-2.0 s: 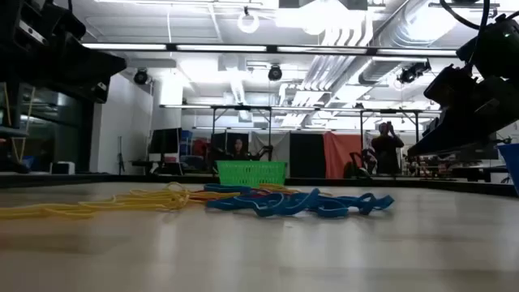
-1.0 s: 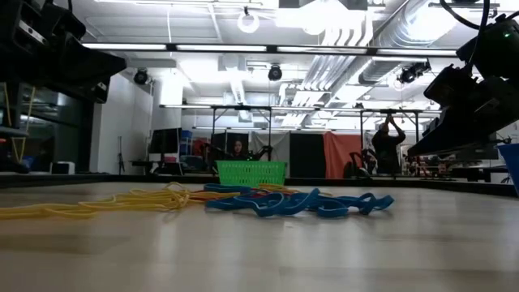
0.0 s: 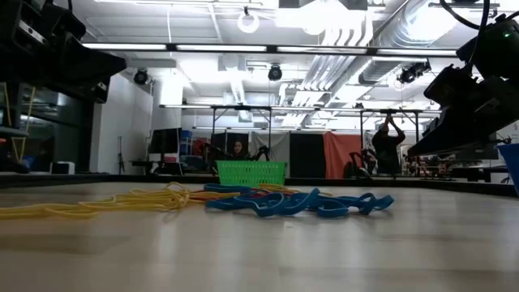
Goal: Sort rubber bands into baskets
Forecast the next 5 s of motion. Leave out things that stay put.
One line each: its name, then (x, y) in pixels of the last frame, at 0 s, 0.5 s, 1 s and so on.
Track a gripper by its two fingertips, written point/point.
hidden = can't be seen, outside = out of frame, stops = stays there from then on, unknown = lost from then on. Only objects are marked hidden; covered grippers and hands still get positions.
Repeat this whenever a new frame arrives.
yellow rubber band: (161, 192) (161, 192) (161, 192) (161, 192) (161, 192) (161, 192) (161, 192) (161, 190) (170, 177) (202, 160) (234, 142)
robot's left gripper: (126, 67)/(126, 67) (126, 67)/(126, 67) (126, 67)/(126, 67) (126, 67)/(126, 67) outside (153, 91)/(154, 86) (179, 165)/(172, 163) (177, 193)/(163, 196) (178, 153)/(178, 153) (229, 63)/(229, 63) (249, 101)/(249, 101)

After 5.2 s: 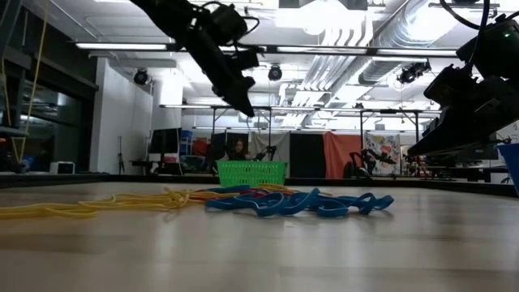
robot's left gripper: (253, 116)/(253, 116) (251, 120)/(253, 121) (246, 102)/(254, 100) (236, 24)/outside (206, 25)/outside (169, 29)/(168, 1) (162, 44)/(157, 13) (164, 47)/(160, 17) (166, 51)/(165, 22) stops
robot's right gripper: (411, 154)/(411, 154) (411, 154)/(411, 154) (411, 154)/(411, 154) (407, 154)/(407, 154) (373, 34)/(373, 34) (332, 75)/(332, 75) (325, 171)/(325, 172) (321, 192)/(320, 189) (319, 191)/(317, 190) (318, 191)/(325, 191) (317, 191)/(326, 191)

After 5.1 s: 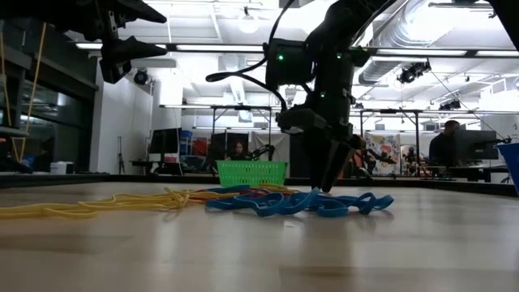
yellow rubber band: (294, 191) (294, 191) (294, 191) (294, 189) (294, 190) (294, 191) (294, 191) (294, 191) (308, 169) (301, 114) (270, 114)
robot's left gripper: (167, 52)/(166, 23) (167, 52)/(166, 23) (167, 52)/(166, 23) (167, 52)/(166, 23) (167, 52)/(166, 23) (167, 52)/(166, 23) (167, 52)/(166, 23) (167, 52)/(167, 23) (176, 31)/(175, 2) outside outside
robot's right gripper: (317, 191)/(326, 191) (318, 191)/(324, 191) (315, 190)/(322, 191) (317, 200)/(324, 201) (321, 198)/(328, 199) (333, 191)/(337, 192) (327, 191)/(334, 191) (331, 199)/(338, 199) (345, 176)/(345, 176) (299, 86)/(299, 86) (263, 87)/(263, 87)

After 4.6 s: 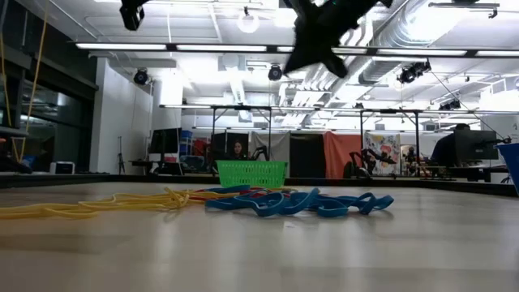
yellow rubber band: (294, 92) (264, 119) (260, 132) (260, 133) (264, 147) hidden hidden hidden hidden hidden hidden
robot's left gripper: outside outside outside outside outside outside (168, 63)/(169, 34) (120, 148)/(122, 132) (119, 176)/(135, 172) (117, 192)/(136, 193) (120, 192)/(134, 193)
robot's right gripper: (279, 72)/(279, 72) (264, 99)/(264, 99) (262, 121)/(262, 121) (256, 102)/(256, 102) (268, 125)/(268, 125) (263, 131)/(273, 136) (285, 97)/(297, 108) (371, 102)/(390, 115) (418, 118)/(430, 126) (416, 126)/(422, 131) (408, 125)/(415, 129)

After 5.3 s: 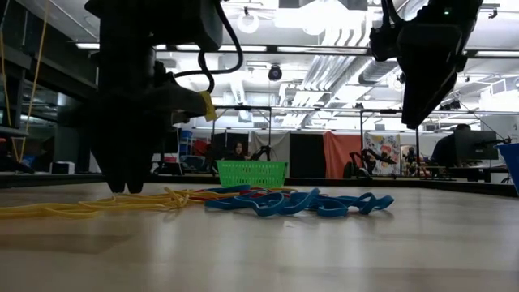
yellow rubber band: (135, 201) (135, 201) (135, 201) (136, 191) (152, 156) (192, 88) (229, 77) (255, 135) (251, 155) hidden hidden
tangled yellow rubber bands: (151, 201) (151, 201) (151, 201) (151, 201) (151, 195) (149, 189) (147, 195) stops
robot's left gripper: (117, 192)/(131, 193) (123, 194)/(138, 194) (118, 204)/(133, 205) (120, 203)/(125, 204) (150, 118)/(150, 118) (216, 31)/(216, 31) (251, 60)/(251, 60) (255, 123)/(255, 123) (254, 142)/(255, 142) (222, 137)/(233, 134) (103, 84)/(75, 54)
robot's right gripper: (405, 125)/(412, 128) (401, 124)/(408, 128) (398, 123)/(406, 127) (397, 122)/(405, 127) (394, 122)/(403, 126) (383, 111)/(392, 123) (372, 56)/(381, 76) (355, 53)/(373, 70) (354, 53)/(373, 70) (358, 59)/(371, 73) (361, 60)/(370, 75)

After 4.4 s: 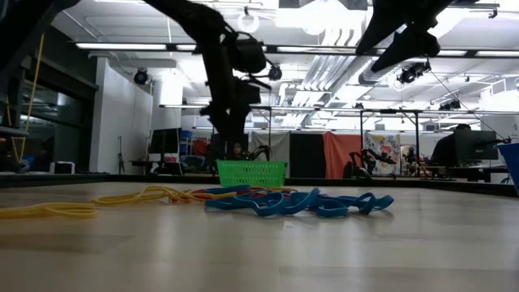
yellow rubber band: (45, 211) (45, 211) (45, 211) (47, 211) (92, 130) (156, 10) hidden (244, 130) (238, 150) hidden hidden
robot's left gripper: (230, 144)/(239, 144) (159, 86)/(156, 65) (52, 166)/outside (42, 212)/(9, 218) (39, 168)/(39, 168) outside (208, 42)/(208, 42) (253, 129)/(253, 129) (245, 140)/(247, 139) (235, 120)/(243, 116) (182, 107)/(181, 95)
robot's right gripper: (357, 56)/(372, 71) (360, 60)/(371, 75) (359, 59)/(369, 74) (358, 58)/(369, 73) (358, 58)/(368, 73) (354, 53)/(364, 70) (353, 53)/(363, 69) (337, 39)/(354, 60) (331, 41)/(348, 61) (329, 44)/(343, 63) (332, 45)/(343, 64)

